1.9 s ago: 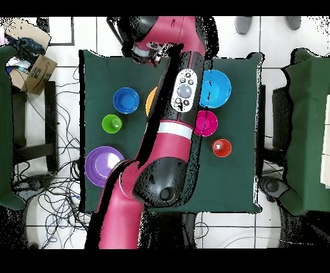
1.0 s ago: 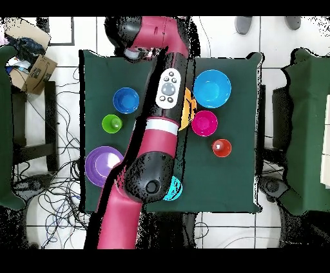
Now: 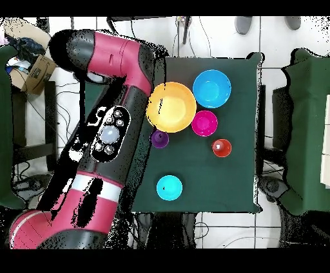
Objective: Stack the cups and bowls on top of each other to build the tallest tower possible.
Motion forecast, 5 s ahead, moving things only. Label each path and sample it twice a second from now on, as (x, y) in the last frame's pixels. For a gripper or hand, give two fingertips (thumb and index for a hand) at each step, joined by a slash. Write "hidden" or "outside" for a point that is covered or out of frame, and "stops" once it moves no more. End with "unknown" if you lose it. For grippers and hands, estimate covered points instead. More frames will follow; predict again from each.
gripper: (118, 68)/(129, 72) (123, 57)/(135, 62) (144, 67)/(154, 71) (145, 84)/(155, 87) (140, 92)/(150, 94) (136, 100)/(146, 101) (131, 104)/(142, 104) (129, 103)/(140, 104) (129, 113)/(140, 114) (125, 117)/(136, 118) (120, 116)/(131, 116)

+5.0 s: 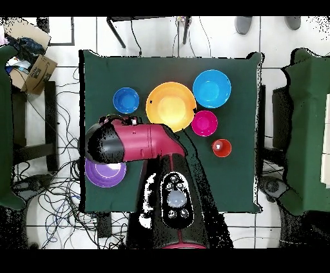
gripper: (120, 116)/(131, 116) (116, 118)/(128, 118) (117, 120)/(128, 120) (116, 120)/(128, 120) (117, 122)/(129, 122) (119, 123)/(131, 123) (124, 121)/(136, 122) (126, 122)/(138, 122) (116, 123)/(127, 123) (111, 123)/(121, 123) (111, 118)/(122, 118)

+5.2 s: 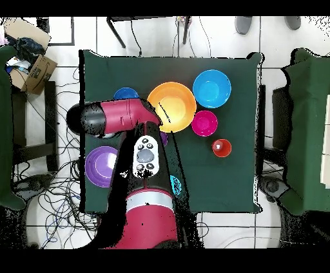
gripper: (112, 116)/(123, 115) (111, 114)/(121, 114) (106, 118)/(116, 117) (105, 120)/(115, 119) (108, 123)/(118, 122) (106, 123)/(115, 122) (106, 123)/(115, 122) (106, 123)/(115, 122) (102, 121)/(111, 120) (99, 114)/(109, 113) (99, 112)/(110, 111)

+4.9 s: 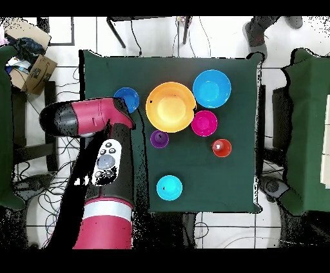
human hand: outside outside (301, 27)/(302, 32) (299, 29)/(301, 34) (316, 46)/(316, 51) (313, 19)/(315, 23) outside outside outside outside outside
gripper: (99, 112)/(110, 111) (103, 115)/(113, 115) (104, 123)/(114, 122) (104, 124)/(113, 123) (101, 123)/(111, 123) (98, 123)/(108, 124) (95, 124)/(104, 124) (90, 120)/(101, 121) (92, 122)/(102, 122) (96, 122)/(106, 123) (102, 122)/(112, 123)

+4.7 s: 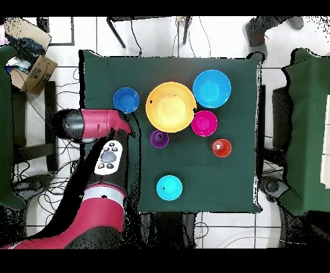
green plastic cup: hidden hidden hidden hidden (131, 114) hidden hidden hidden hidden (188, 81) (188, 81)
gripper: (100, 123)/(109, 123) (102, 121)/(112, 122) (103, 119)/(109, 120) (105, 118)/(105, 118) (122, 113)/(122, 113) (156, 102)/(156, 102) (168, 92)/(168, 92) (165, 85)/(165, 85) (173, 81)/(173, 81) (180, 79)/(180, 79) (179, 82)/(179, 82)

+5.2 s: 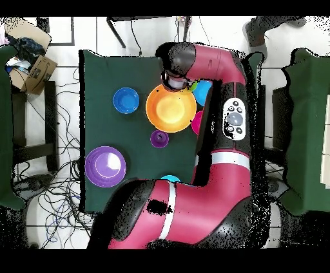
green plastic cup: (188, 81) (186, 82) (181, 91) (176, 99) (174, 103) (173, 105) (172, 107) (172, 108) (172, 109) (172, 109) hidden
gripper: (179, 82)/(179, 82) (178, 82)/(178, 82) (172, 89)/(172, 89) (169, 98)/(169, 98) (167, 100)/(167, 100) (166, 103)/(166, 103) (165, 107)/(168, 107) (161, 109)/(170, 110) (160, 105)/(170, 106) (156, 98)/(166, 99) (136, 93)/(146, 93)

